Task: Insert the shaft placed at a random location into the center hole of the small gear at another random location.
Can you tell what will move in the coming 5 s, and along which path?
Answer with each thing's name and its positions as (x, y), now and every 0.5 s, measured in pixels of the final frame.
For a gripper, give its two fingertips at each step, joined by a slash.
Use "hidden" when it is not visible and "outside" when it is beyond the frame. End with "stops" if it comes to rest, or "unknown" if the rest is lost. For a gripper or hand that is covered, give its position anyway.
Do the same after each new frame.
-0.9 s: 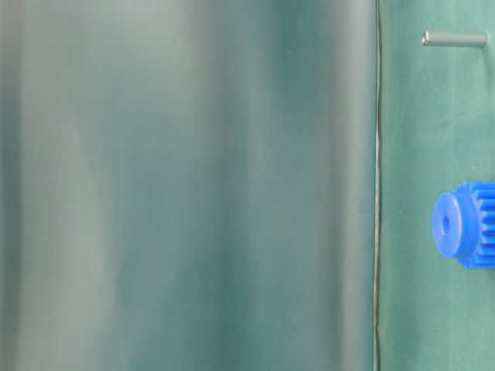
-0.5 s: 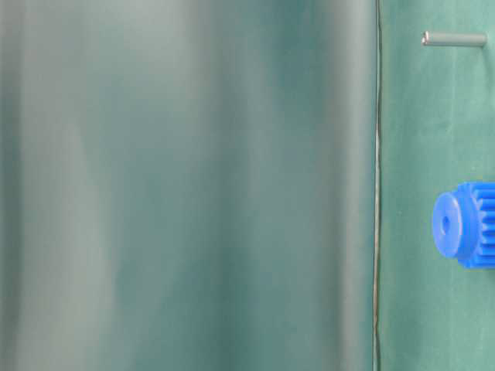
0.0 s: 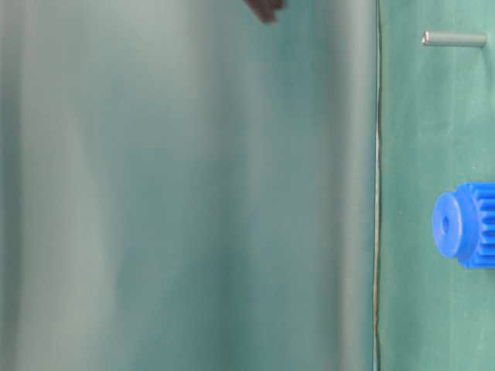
silver metal shaft: (455, 39) (455, 39) (453, 39) (452, 39) (404, 41) (378, 73) (378, 143) (383, 209) (398, 218) (409, 226) (393, 226)
black robot gripper: (270, 21)/(279, 7) (402, 37)/(379, 39) (417, 43)/(400, 44) (431, 50)/(421, 48) (387, 52)/(380, 50) (360, 85)/(355, 82) (359, 155)/(354, 151) (364, 223)/(359, 217) (380, 234)/(374, 228) (391, 244)/(385, 237) (373, 243)/(369, 236)

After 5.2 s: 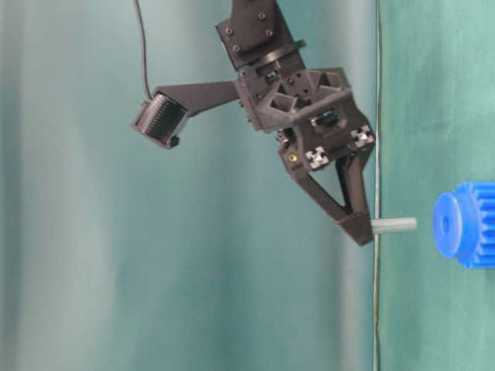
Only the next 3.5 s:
silver metal shaft: (385, 226) (417, 225) (449, 224) (463, 224) (467, 225) stops
black robot gripper: (365, 243)/(361, 236) (397, 242)/(392, 235) (429, 241)/(422, 234) (445, 243)/(432, 233) (452, 247)/(430, 231) (432, 249)/(410, 230) (335, 239)/(331, 230) (350, 192)/(344, 186)

